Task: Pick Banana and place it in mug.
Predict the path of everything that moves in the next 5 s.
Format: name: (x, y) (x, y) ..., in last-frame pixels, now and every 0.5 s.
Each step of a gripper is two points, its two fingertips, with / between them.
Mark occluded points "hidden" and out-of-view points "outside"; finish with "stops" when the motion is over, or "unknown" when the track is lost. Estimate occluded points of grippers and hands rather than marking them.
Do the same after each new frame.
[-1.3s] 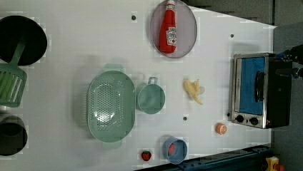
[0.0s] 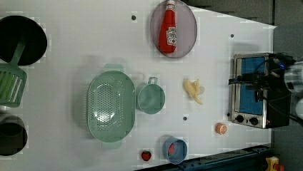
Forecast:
peeled toy banana: (193, 90) (193, 90) (193, 90) (199, 88) (208, 83) (243, 77) (258, 78) (215, 92) (179, 99) (159, 100) (148, 100)
black robot gripper: (229, 82)/(236, 79) (206, 84)/(212, 84) (188, 95)/(195, 94) (191, 97)/(198, 95) (202, 91)/(208, 90) (237, 86)/(244, 85) (251, 87)/(259, 88) (207, 99)/(215, 99) (171, 105)/(178, 104) (156, 99)/(161, 99) (157, 88)/(162, 88)

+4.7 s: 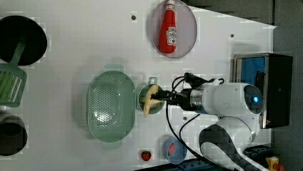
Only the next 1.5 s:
black robot gripper: (151, 96)/(156, 95) (168, 86)/(173, 86) (201, 90)/(205, 87) outside

